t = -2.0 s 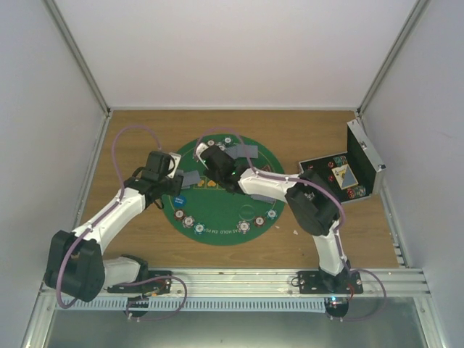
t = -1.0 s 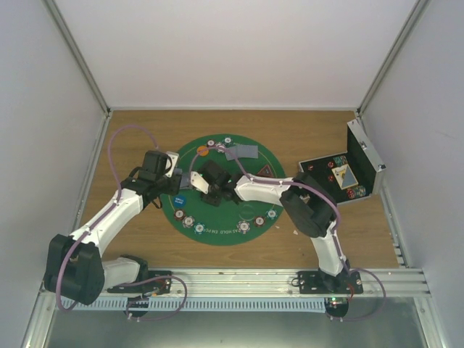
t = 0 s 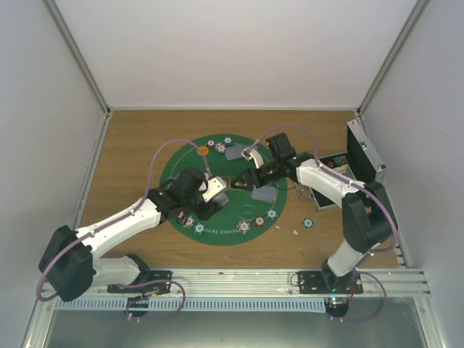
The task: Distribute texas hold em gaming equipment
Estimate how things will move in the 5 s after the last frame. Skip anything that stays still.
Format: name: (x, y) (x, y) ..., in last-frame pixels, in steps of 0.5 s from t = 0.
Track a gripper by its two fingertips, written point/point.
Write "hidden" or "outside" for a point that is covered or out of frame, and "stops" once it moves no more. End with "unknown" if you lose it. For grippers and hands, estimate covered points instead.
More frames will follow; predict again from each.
blue-backed card deck: (218, 200) (220, 202) (221, 203) (221, 203) (204, 189) (188, 180) (184, 178) (184, 178) (202, 189) (216, 199) (221, 204)
red court playing card: hidden hidden (225, 202) (228, 200) (239, 172) hidden hidden hidden hidden (212, 181) (212, 181)
robot's left gripper: (213, 197)/(222, 208) (216, 201)/(224, 212) (215, 201)/(224, 213) (215, 201)/(224, 213) (197, 189)/(207, 198) (179, 180)/(192, 186) (175, 178)/(188, 183) (174, 179)/(188, 184) (183, 180)/(196, 187) (213, 199)/(222, 210) (216, 201)/(224, 213)
robot's right gripper: (232, 186)/(240, 182) (223, 200)/(229, 196) (227, 196)/(234, 192) (230, 194)/(230, 194) (243, 170)/(243, 170) (229, 158)/(229, 158) (216, 174)/(216, 174) (209, 188)/(212, 180) (216, 185)/(227, 170) (236, 179)/(247, 175) (222, 196)/(230, 191)

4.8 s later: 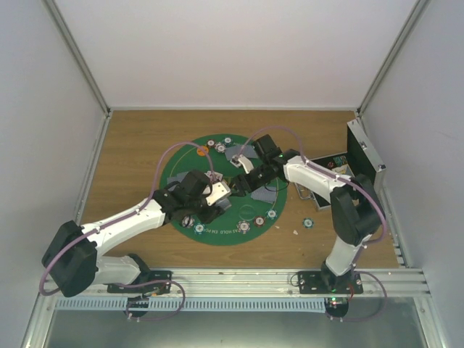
blue-backed card deck: (221, 204) (221, 204) (221, 204) (221, 204) (217, 201) (199, 187) (192, 181) (190, 181) (189, 180) (182, 177) (179, 175)
red number playing card: hidden hidden hidden (226, 202) (238, 186) hidden hidden hidden hidden (217, 181) (217, 181)
robot's left gripper: (216, 201)/(224, 213) (216, 201)/(224, 213) (216, 202)/(224, 213) (216, 202)/(224, 213) (214, 199)/(222, 211) (189, 185)/(201, 192) (182, 181)/(194, 187) (181, 182)/(193, 188) (181, 182)/(193, 188) (175, 177)/(188, 183) (169, 177)/(183, 181)
robot's right gripper: (226, 194)/(235, 189) (222, 201)/(230, 196) (225, 200)/(232, 195) (229, 198)/(230, 197) (243, 184)/(243, 184) (243, 159)/(243, 159) (228, 167)/(228, 167) (217, 178)/(217, 178) (211, 191)/(216, 184) (237, 167)/(254, 157) (260, 170)/(281, 166)

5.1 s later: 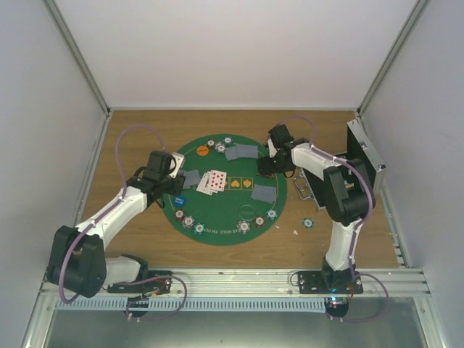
blue-backed card deck: (178, 175) (178, 175) (178, 175) (178, 175) (177, 175) (172, 173) (171, 173) (171, 174) (172, 174) (192, 182) (216, 198)
triangular all-in marker: (265, 172) (265, 172) (264, 172) (264, 172) (263, 173) (230, 179) (199, 196) (196, 199) (195, 201) (196, 202) hidden
robot's left gripper: (169, 177)/(183, 181) (170, 178)/(183, 182) (169, 178)/(183, 182) (169, 178)/(183, 182) (168, 178)/(182, 181) (162, 176)/(176, 179) (161, 176)/(175, 179) (162, 177)/(176, 179) (162, 177)/(176, 180) (180, 182)/(193, 187) (212, 197)/(221, 208)
robot's right gripper: (260, 172)/(280, 168) (252, 174)/(270, 168) (253, 175)/(269, 169) (255, 176)/(270, 171) (257, 177)/(270, 172) (225, 182)/(237, 174) (192, 198)/(202, 188) (188, 204)/(197, 194) (185, 208)/(197, 196) (221, 188)/(238, 178) (232, 188)/(244, 183)

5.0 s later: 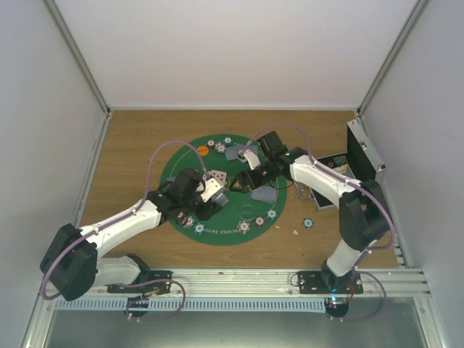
blue-backed card deck: (218, 199) (220, 203) (220, 203) (220, 203) (220, 203) (220, 203) (219, 203) (205, 191) (192, 182) (194, 183) (201, 188)
blue-backed playing card: hidden hidden hidden (221, 202) (223, 200) (227, 195) (229, 192) (238, 181) (224, 188) (220, 184) (221, 186)
robot's left gripper: (213, 198)/(222, 209) (216, 201)/(224, 212) (215, 201)/(224, 212) (215, 201)/(224, 212) (215, 201)/(223, 212) (214, 200)/(223, 211) (214, 200)/(222, 211) (199, 190)/(209, 199) (185, 183)/(197, 190) (185, 184)/(197, 190) (198, 187)/(209, 194)
robot's right gripper: (230, 189)/(242, 183) (222, 199)/(231, 193) (224, 201)/(232, 196) (227, 197)/(235, 192) (228, 196)/(228, 196) (235, 190)/(235, 190) (231, 191)/(232, 190) (244, 178)/(244, 178) (229, 184)/(229, 184) (226, 180)/(229, 179) (231, 171)/(240, 166)

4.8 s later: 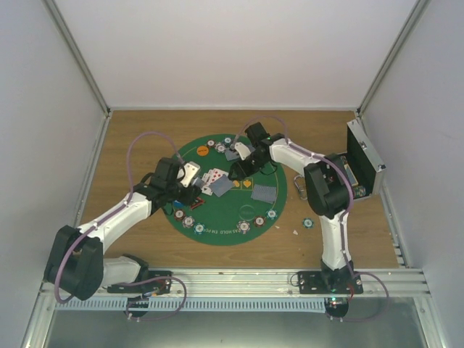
blue-backed card deck: (196, 183) (210, 194) (218, 200) (218, 201) (218, 201) (218, 201) (207, 192) (197, 185) (198, 185) (204, 188) (259, 210)
blue-backed playing card: hidden hidden hidden hidden hidden (220, 199) (227, 191) (231, 184) stops
robot's left gripper: (190, 185)/(201, 192) (209, 193)/(218, 203) (213, 198)/(222, 208) (213, 200)/(222, 210) (213, 200)/(222, 210) (213, 200)/(221, 210) (206, 195)/(215, 204) (191, 187)/(202, 193) (191, 186)/(202, 193) (196, 189)/(207, 196) (249, 200)/(258, 211)
robot's right gripper: (230, 178)/(239, 174) (223, 180)/(232, 176) (219, 198)/(225, 193) (220, 200)/(227, 196) (224, 197)/(230, 193) (225, 195)/(225, 195) (246, 174)/(246, 174) (235, 183)/(235, 183) (232, 181)/(235, 181) (233, 176)/(245, 172) (276, 145)/(298, 144)

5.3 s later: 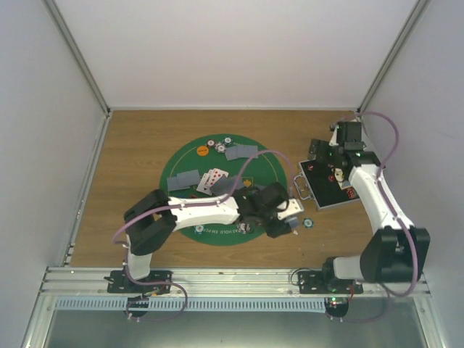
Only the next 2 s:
blue-backed card deck: (289, 223) (296, 232) (295, 236) stops
robot's left gripper: (284, 219)/(290, 232) (295, 231)/(301, 244) (293, 229)/(301, 250) (292, 207)/(303, 230) (164, 150)/(187, 150)
robot's right gripper: (311, 148)/(337, 153) (336, 149)/(364, 160) (332, 148)/(360, 158) (327, 141)/(354, 148) (315, 151)/(341, 153)

